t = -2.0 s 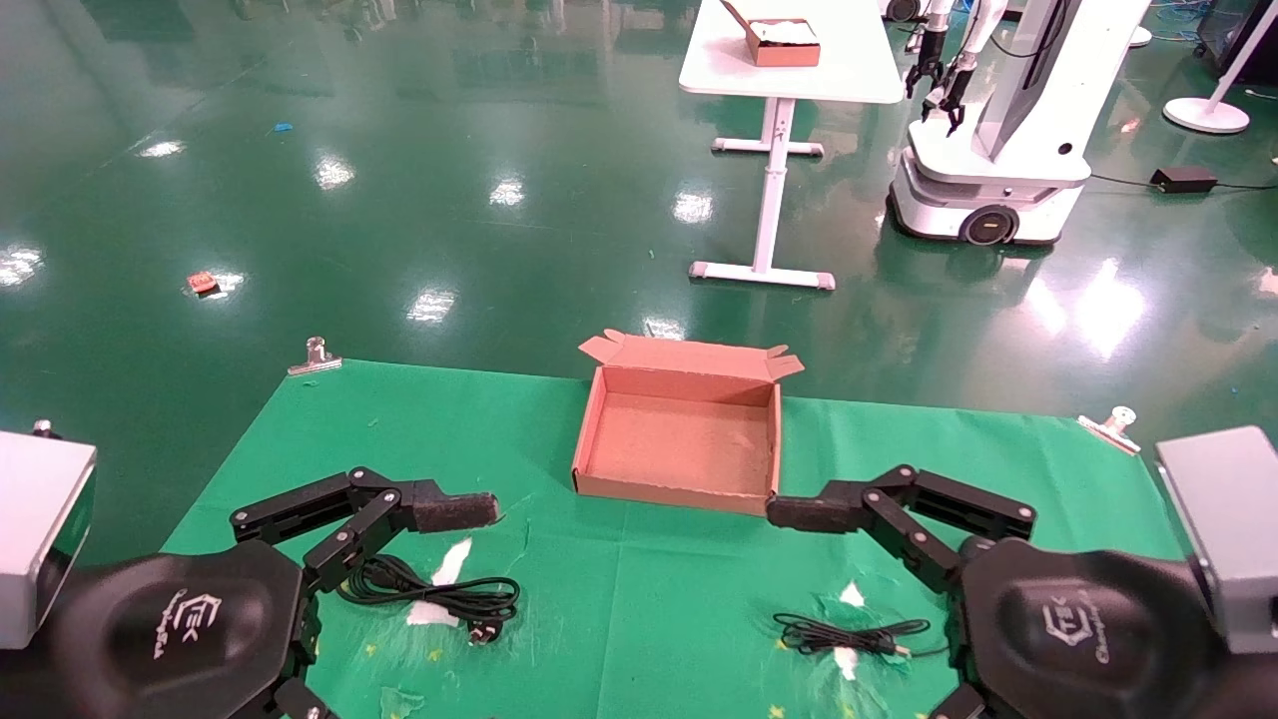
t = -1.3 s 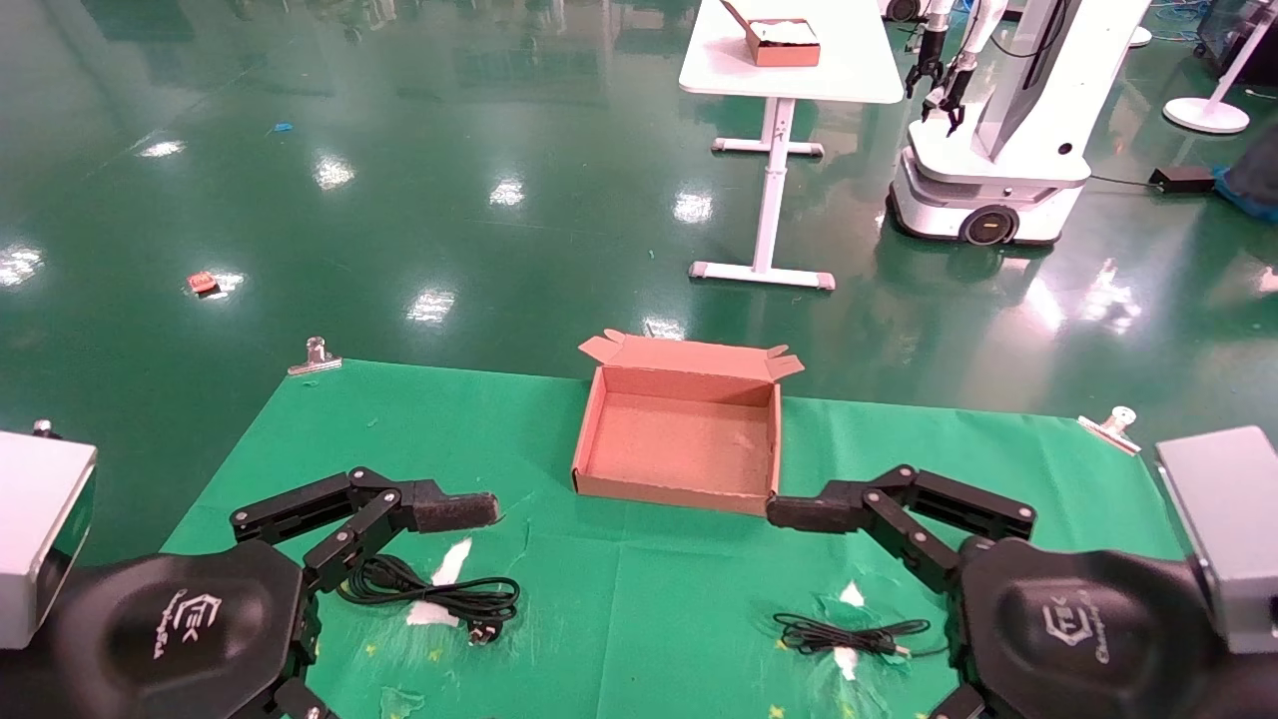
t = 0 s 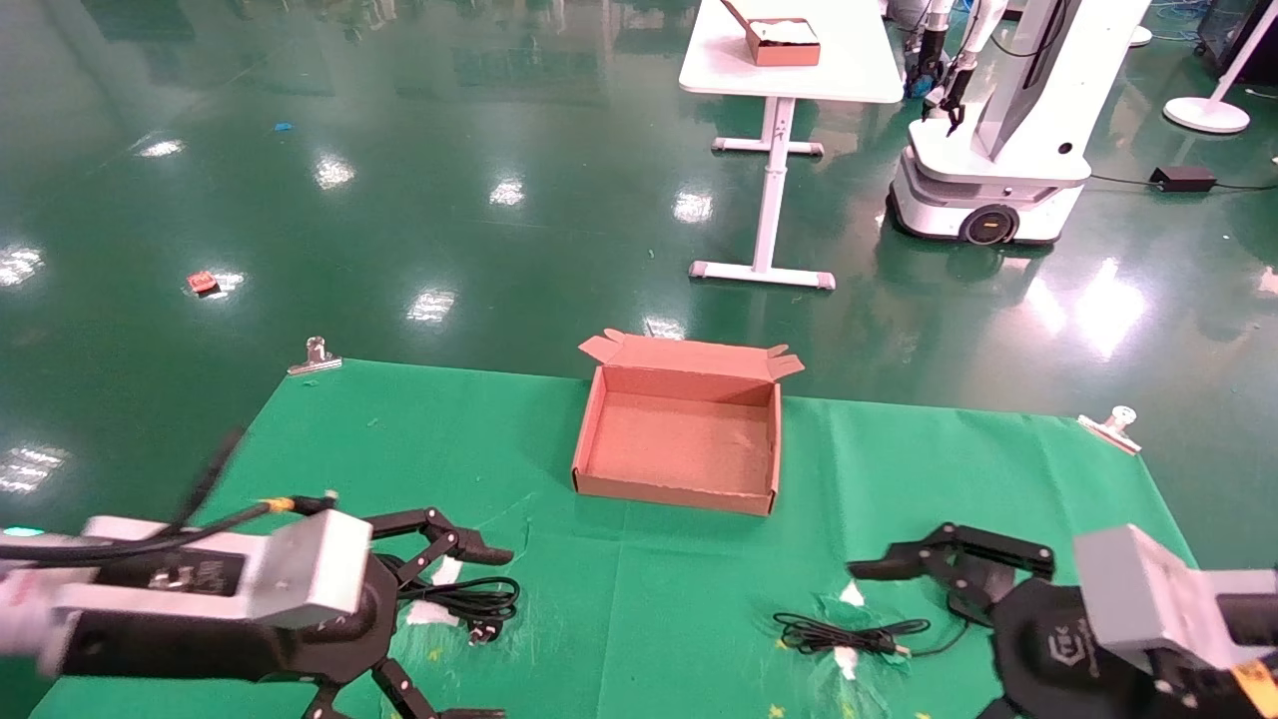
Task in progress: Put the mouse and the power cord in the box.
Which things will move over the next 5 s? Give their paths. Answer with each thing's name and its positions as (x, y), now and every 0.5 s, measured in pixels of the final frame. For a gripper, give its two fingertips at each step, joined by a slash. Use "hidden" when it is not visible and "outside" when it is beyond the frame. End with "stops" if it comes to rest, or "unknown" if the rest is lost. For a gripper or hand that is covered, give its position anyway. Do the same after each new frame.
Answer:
black wired mouse: (977, 579) (977, 579) (977, 579) (977, 579) (977, 579) (977, 579) (977, 579) (977, 579) (969, 566) (950, 533) (837, 454)
bundled black power cord: (429, 595) (429, 595) (429, 595) (429, 595) (429, 595) (429, 595) (431, 594) (435, 591) (434, 552) (425, 459) (458, 300)
robot's left gripper: (498, 696)/(508, 575) (451, 638)/(467, 549) (425, 601)/(443, 524) (413, 616)/(434, 540) (415, 626)/(436, 549) (422, 622)/(440, 548) (426, 615)/(440, 556) (433, 599)/(440, 572) (433, 584)/(436, 572) (427, 503)/(428, 492) (474, 314)/(470, 303)
robot's right gripper: (865, 685)/(866, 557) (932, 675)/(919, 576) (919, 660)/(896, 574) (903, 655)/(880, 573) (899, 662)/(877, 580) (899, 663)/(878, 583) (892, 653)/(876, 592) (883, 637)/(876, 608) (880, 617)/(878, 608) (907, 517)/(906, 509) (873, 328)/(873, 319)

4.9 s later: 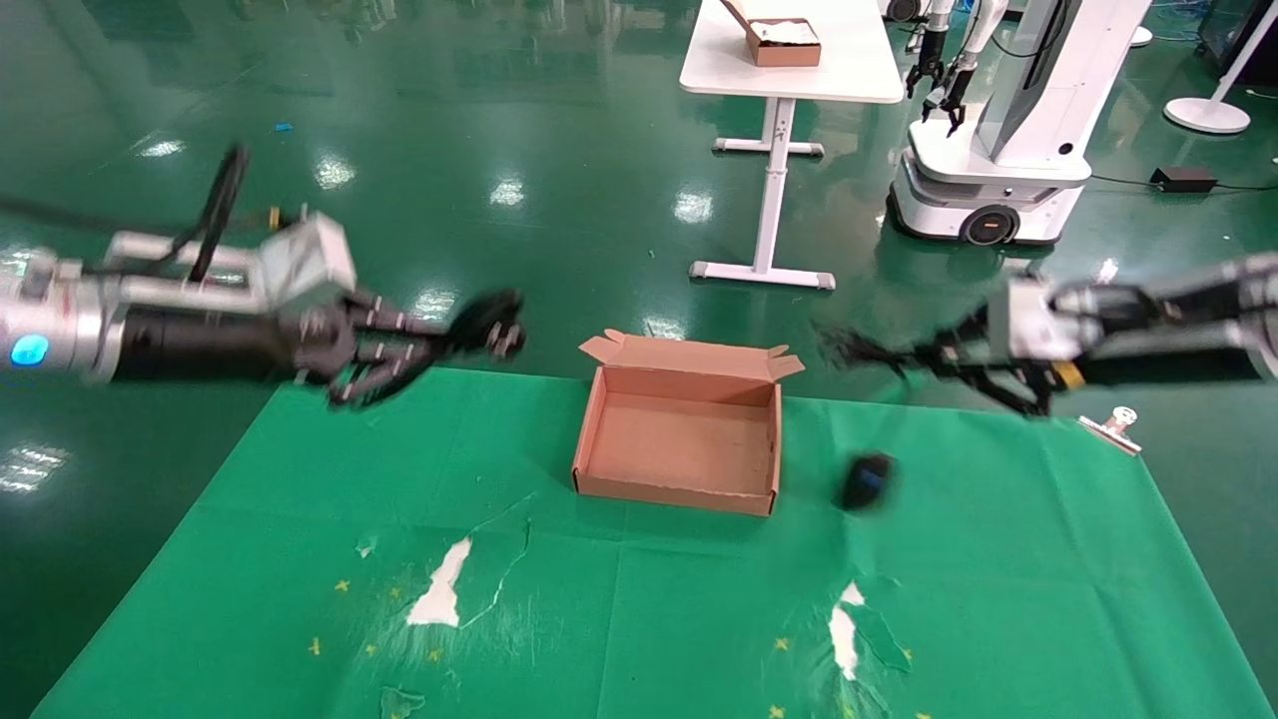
black wired mouse: (867, 481) (742, 382) (717, 433) (707, 450) (711, 449) (711, 449) (711, 449) (701, 446) (691, 443) stops
bundled black power cord: (431, 347) (545, 171) (577, 236) (602, 290) (657, 347) (699, 433) (671, 411) (675, 434) (679, 458) (681, 471) (681, 471)
robot's left gripper: (457, 360)/(454, 350) (558, 166)/(552, 156) (588, 236)/(583, 226) (607, 306)/(603, 296) (662, 359)/(660, 349) (699, 429)/(696, 420) (679, 412)/(675, 403) (678, 407)/(671, 395) (688, 456)/(669, 426) (684, 496)/(648, 442) (636, 527)/(598, 446)
robot's right gripper: (899, 361)/(899, 353) (747, 298)/(748, 289) (726, 383)/(727, 377) (730, 404)/(731, 395) (831, 350)/(837, 327) (962, 291)/(976, 233) (967, 301)/(984, 224) (965, 303)/(984, 223) (906, 318)/(936, 239) (841, 340)/(883, 262) (799, 396)/(842, 306)

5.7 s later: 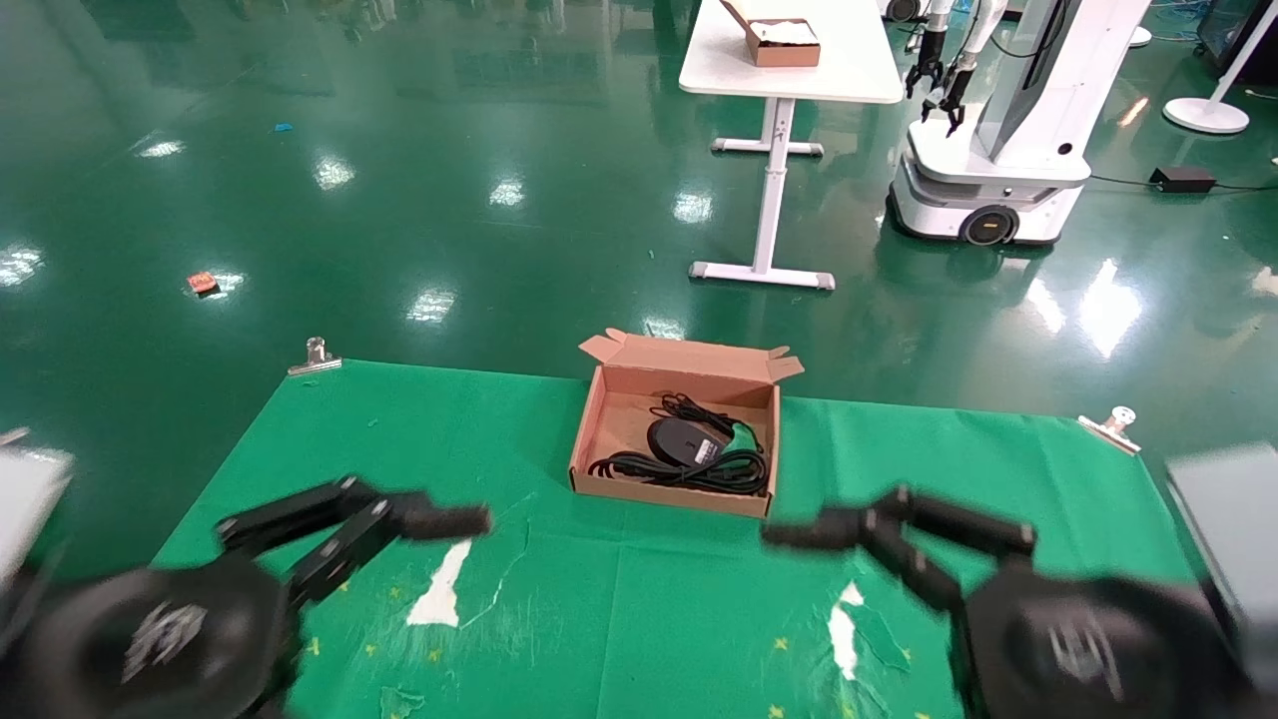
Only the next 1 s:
robot's left gripper: (492, 697)/(487, 527) outside/(472, 548) (479, 717)/(478, 538)
robot's right gripper: (778, 662)/(791, 497) (781, 716)/(788, 533) (780, 692)/(789, 518)

